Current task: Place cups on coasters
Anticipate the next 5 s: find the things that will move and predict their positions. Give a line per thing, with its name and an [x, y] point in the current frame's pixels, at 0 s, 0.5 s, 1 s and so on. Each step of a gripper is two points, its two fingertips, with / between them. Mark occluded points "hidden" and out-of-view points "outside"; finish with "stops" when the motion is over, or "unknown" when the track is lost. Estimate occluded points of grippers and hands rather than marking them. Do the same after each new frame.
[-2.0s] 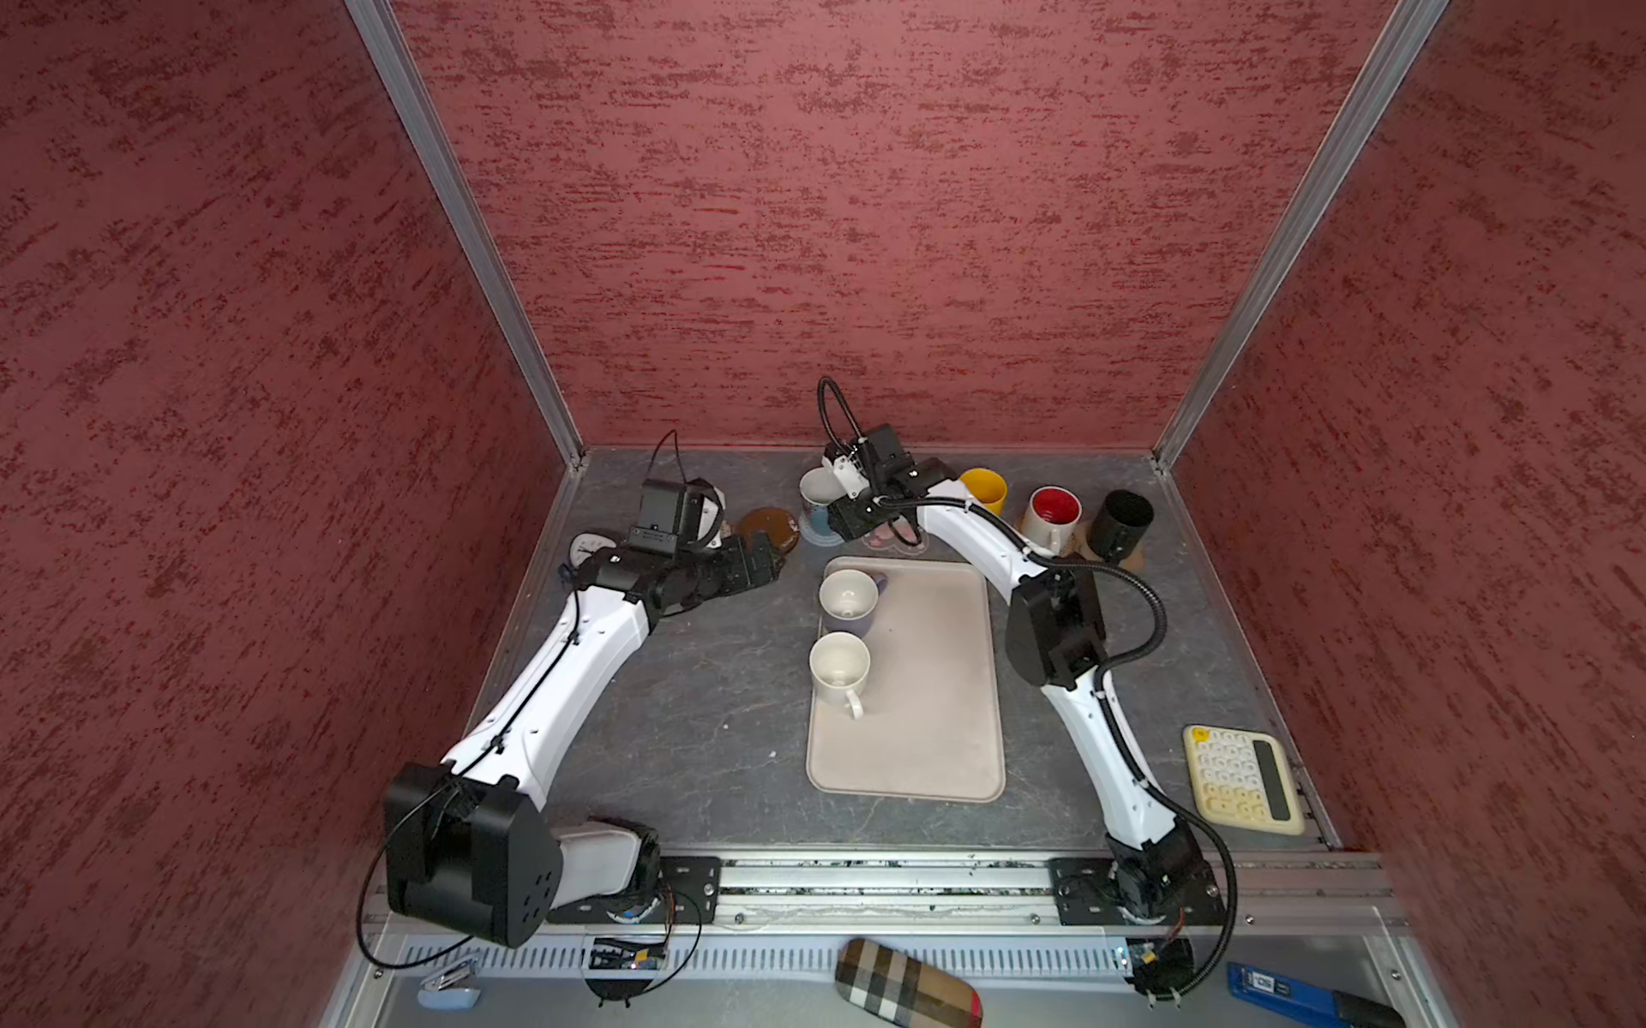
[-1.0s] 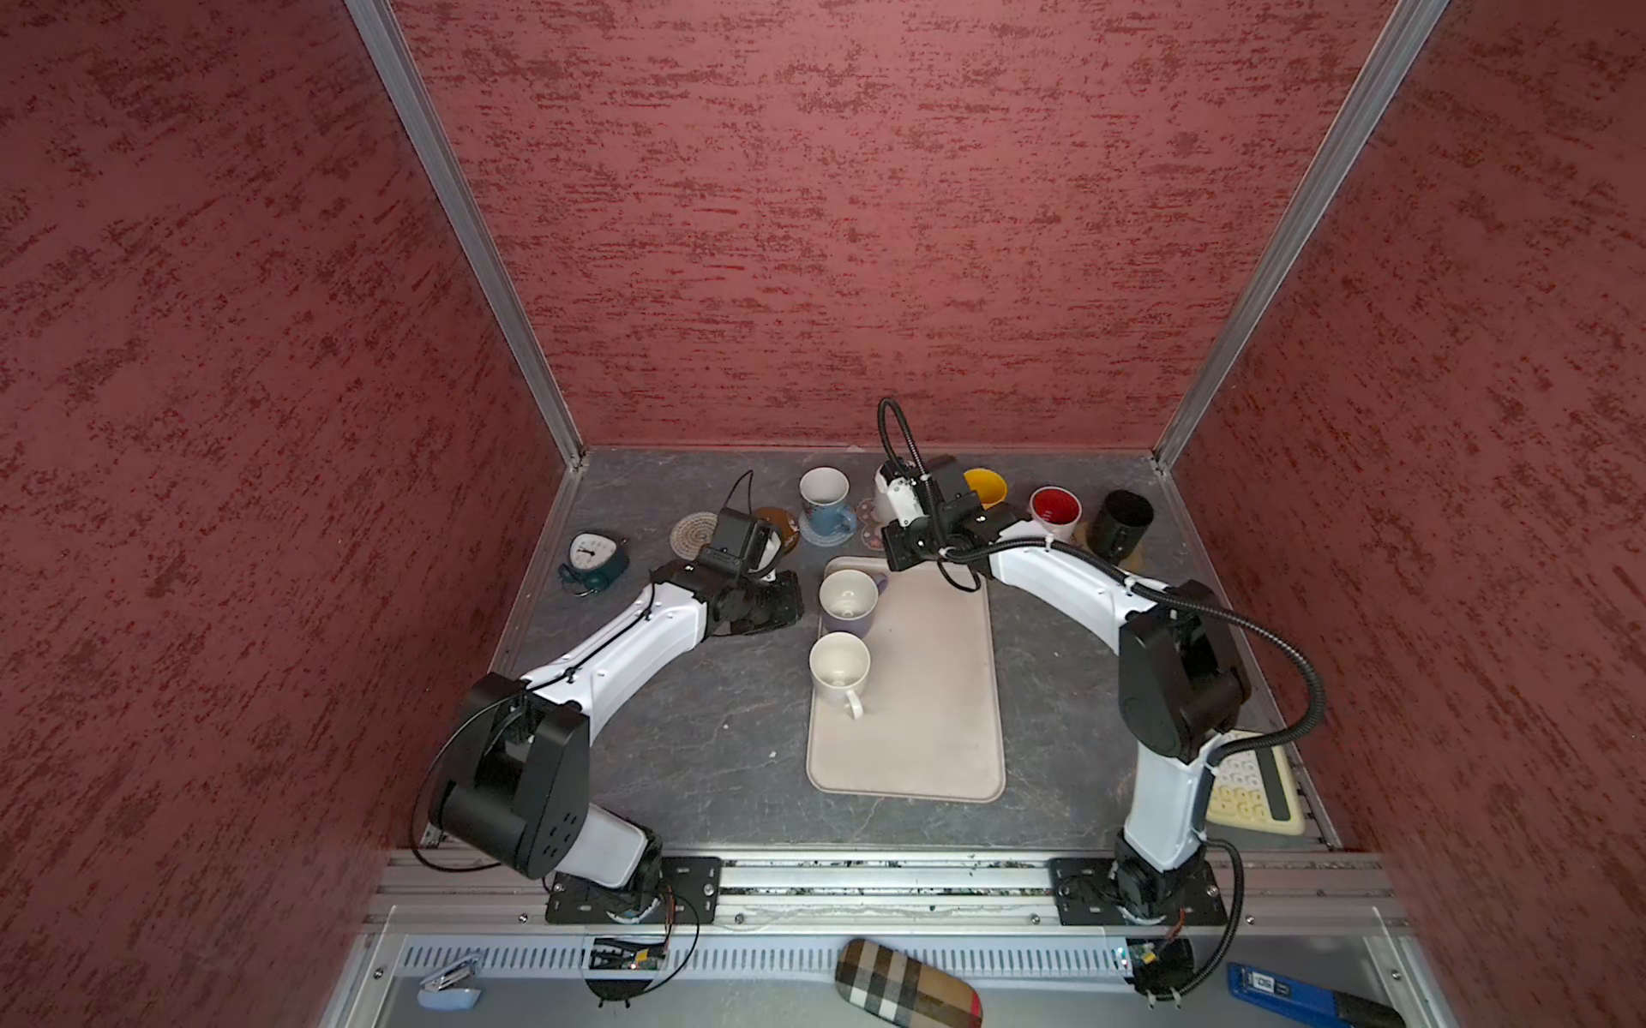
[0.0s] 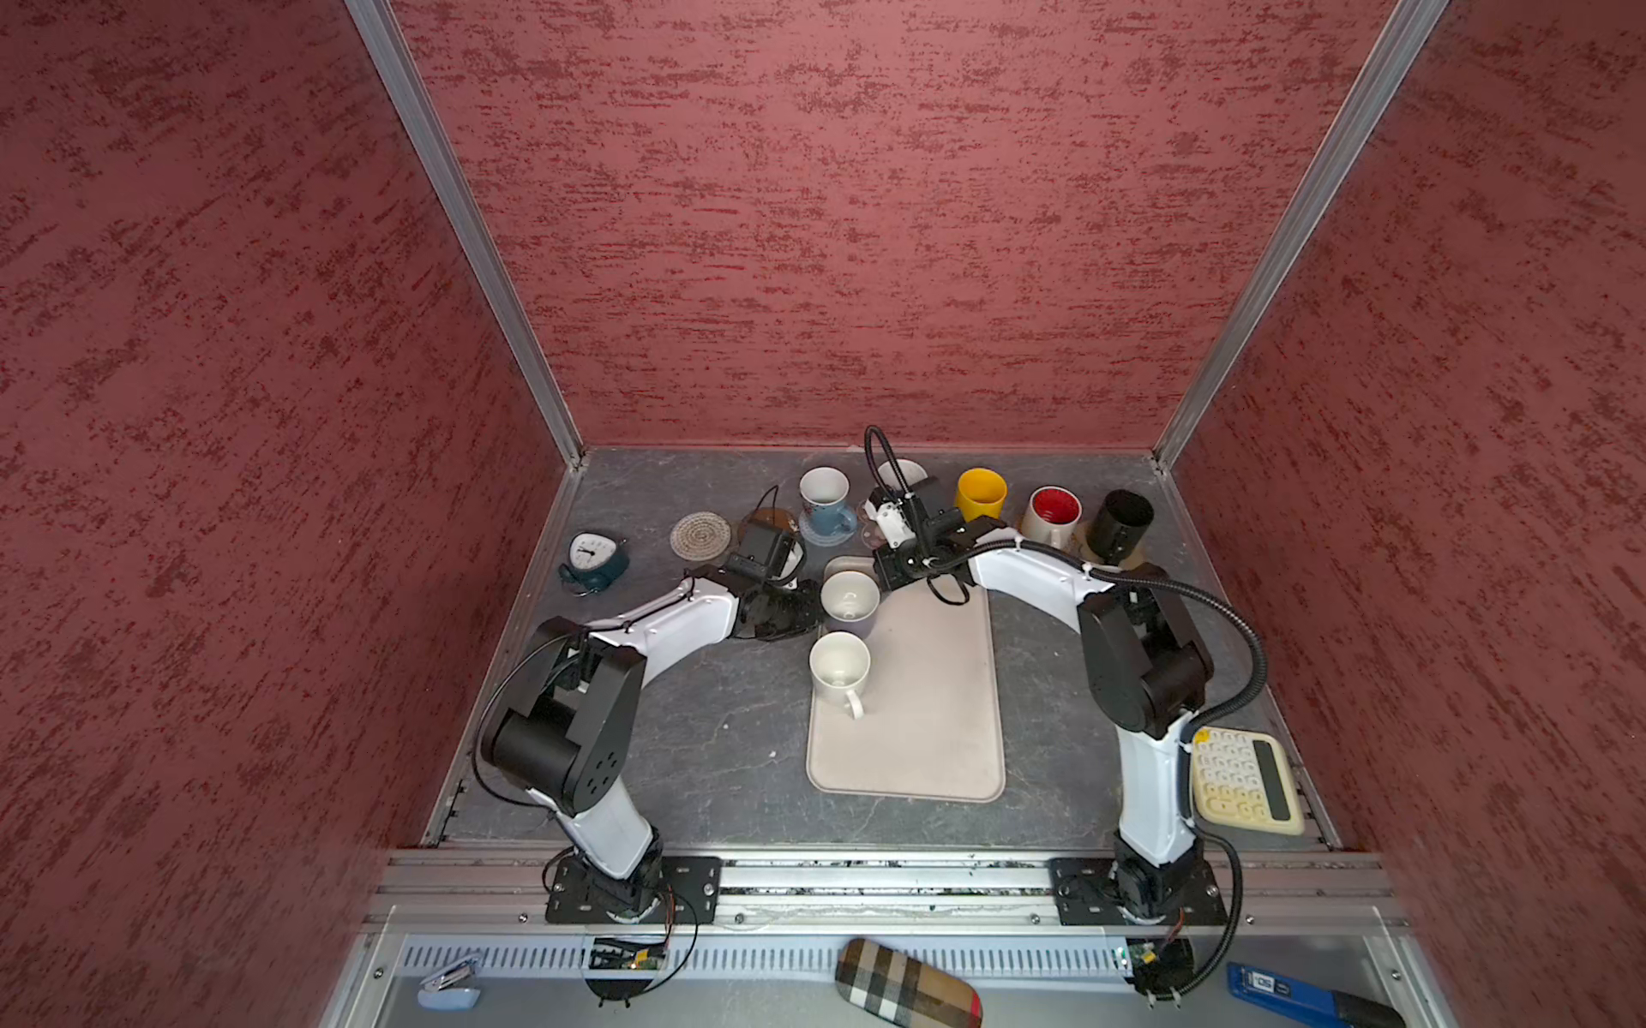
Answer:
robot's left gripper: [821, 620]/[822, 620] [827, 616]/[828, 615] [843, 604]/[844, 603] [843, 589]/[845, 589] [799, 563]/[808, 560] [815, 652]/[849, 653] [824, 715]/[873, 714] [839, 704]/[881, 699] [839, 710]/[863, 707] [827, 711]/[843, 709] [833, 709]/[841, 708]
robot's right gripper: [878, 567]/[879, 567] [896, 591]/[897, 590] [909, 616]/[910, 616] [913, 621]/[914, 620] [930, 603]/[936, 602] [944, 587]/[987, 585] [976, 590]/[1026, 595] stops

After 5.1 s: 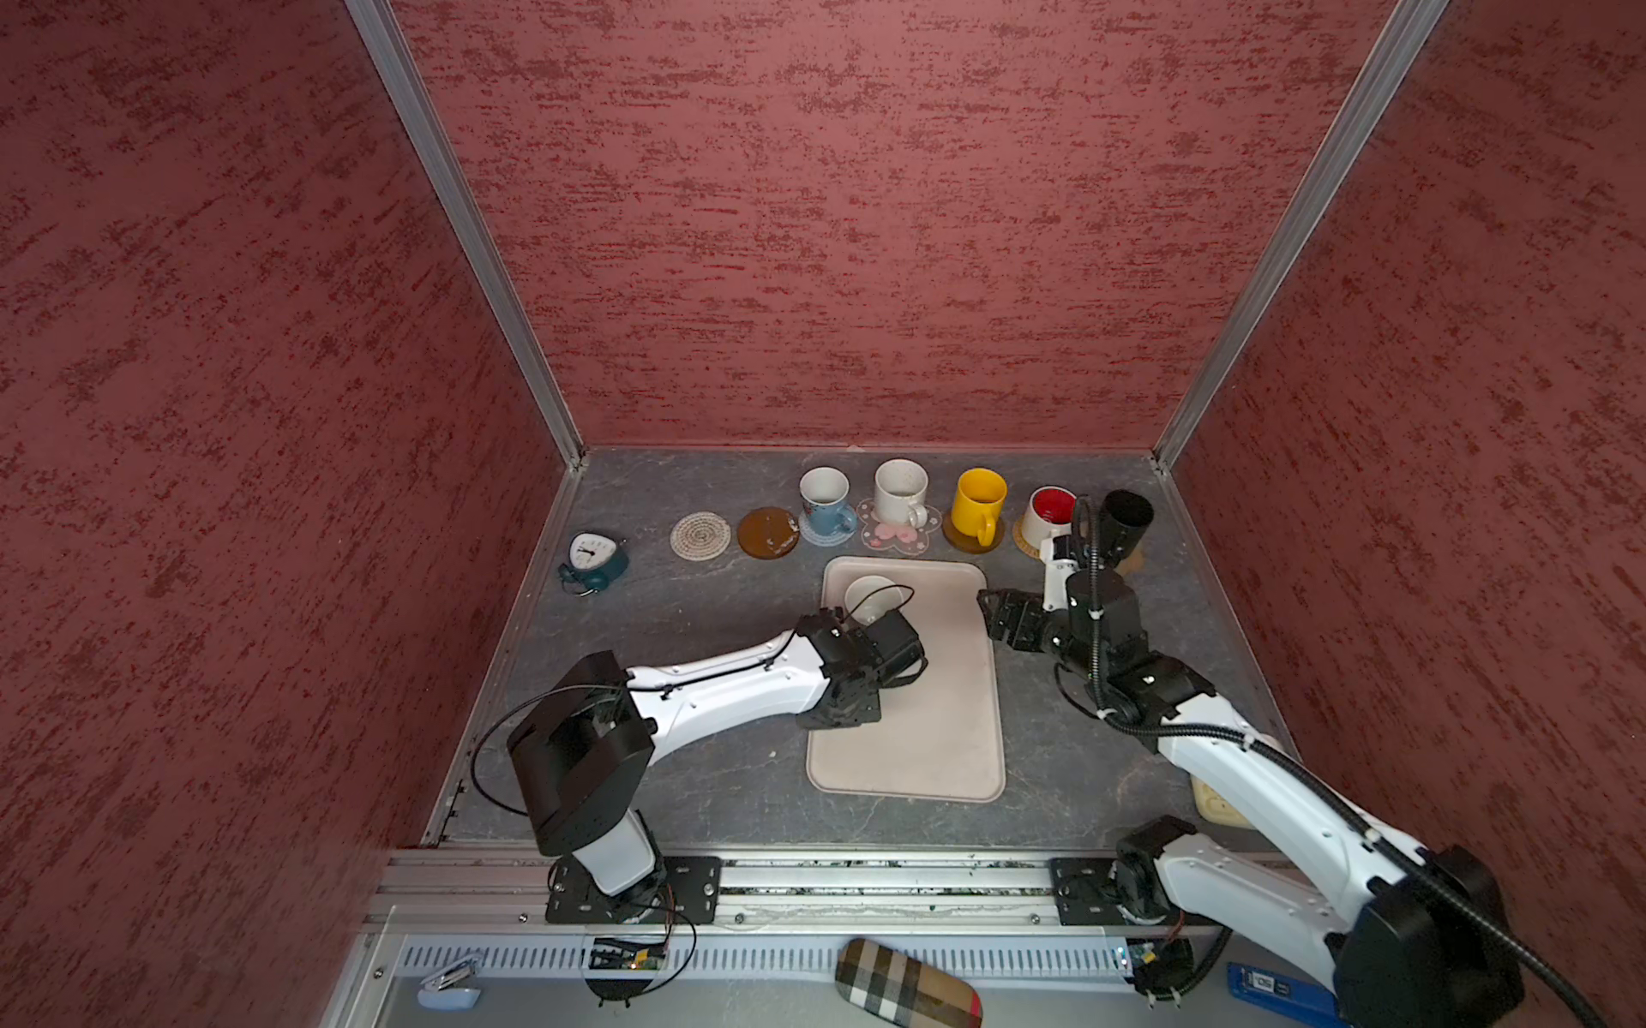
robot's left gripper: [832, 709]/[841, 708] [814, 662]/[823, 661] [759, 582]/[768, 581] [764, 539]/[771, 538] [759, 521]/[766, 521] [760, 534]/[768, 533] [762, 538]/[769, 537] [756, 539]/[773, 538] [740, 535]/[781, 532] [726, 511]/[777, 503] [749, 600]/[811, 600]
robot's right gripper: [980, 594]/[1028, 602] [968, 599]/[1021, 602] [967, 589]/[1020, 591] [960, 587]/[1013, 588] [958, 584]/[1011, 585] [957, 584]/[1010, 585] [956, 585]/[1009, 586] [955, 586]/[1007, 588] [955, 587]/[1007, 588] [950, 598]/[982, 601] [913, 625]/[947, 627]

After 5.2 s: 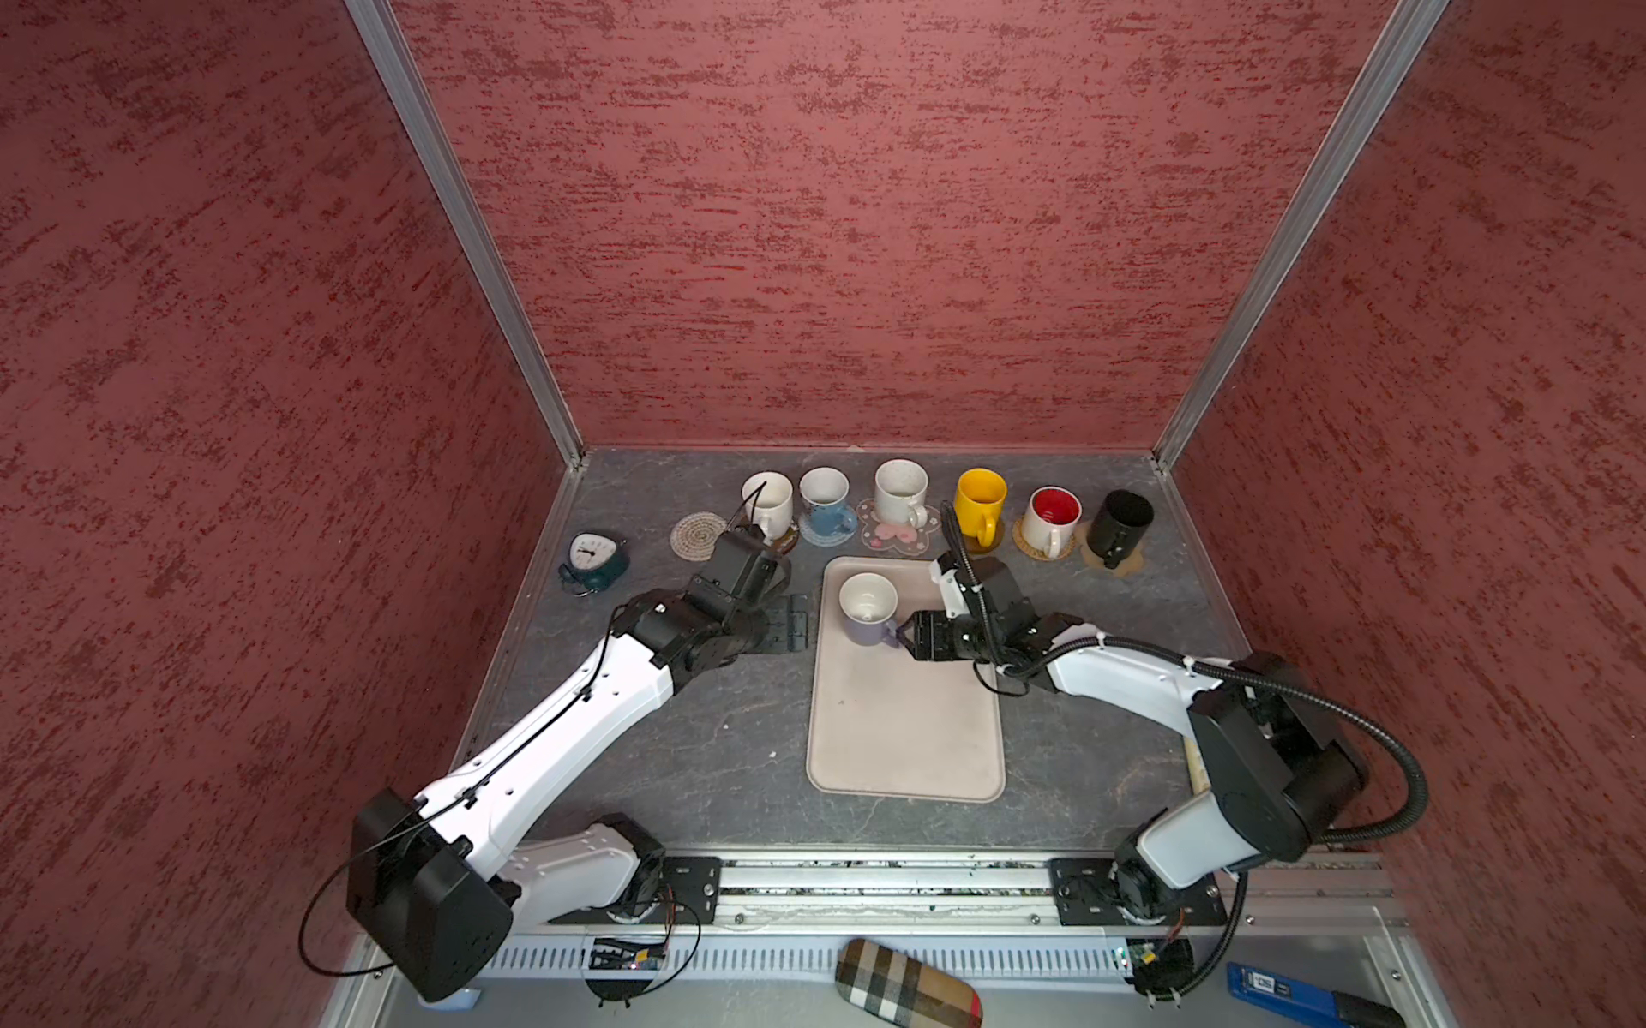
robot's left gripper: [744, 620]/[805, 619] [743, 643]/[799, 642] [740, 642]/[797, 641] [736, 644]/[793, 643] [736, 652]/[788, 651] [797, 653]/[848, 657] [841, 642]/[884, 643] [846, 640]/[864, 640] [848, 639]/[857, 639] [829, 614]/[839, 614] [698, 593]/[708, 590]
robot's right gripper: [897, 634]/[931, 634] [866, 659]/[900, 654] [866, 639]/[908, 627] [847, 649]/[885, 636] [828, 660]/[866, 647] [878, 618]/[925, 605] [978, 585]/[1032, 594] [990, 590]/[1044, 602] [990, 592]/[1043, 604] [987, 594]/[1041, 603] [978, 580]/[1029, 587]

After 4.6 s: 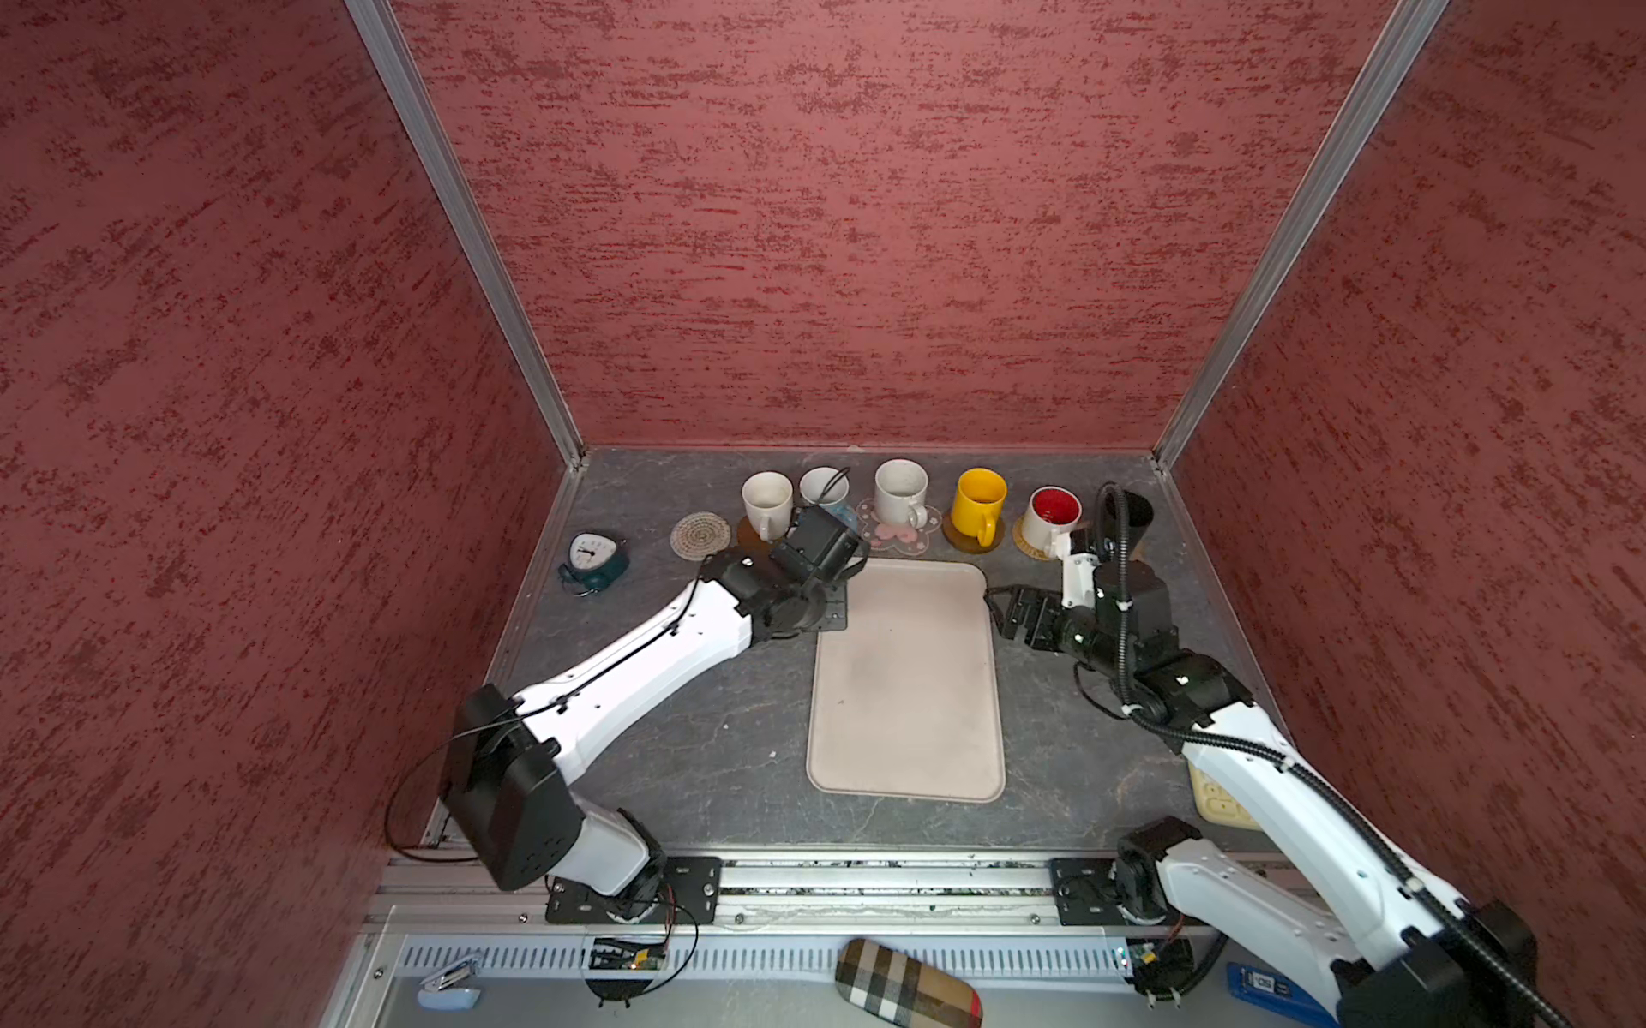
robot's left gripper: [812, 604]/[823, 604] [681, 585]/[691, 582] [685, 545]/[694, 542] [692, 529]/[700, 527] [694, 533]/[701, 531] [696, 543]/[715, 539] [676, 538]/[721, 528] [636, 520]/[700, 502] [621, 589]/[682, 569] [623, 597]/[681, 579] [632, 586]/[693, 576]
robot's right gripper: [987, 593]/[1040, 602] [975, 576]/[1025, 584] [959, 560]/[1009, 567] [961, 556]/[1010, 562] [962, 552]/[1010, 558] [964, 551]/[1011, 558] [965, 551]/[1013, 557] [997, 542]/[1051, 549] [1066, 577]/[1136, 591] [1065, 596]/[1134, 607] [1093, 584]/[1161, 601]

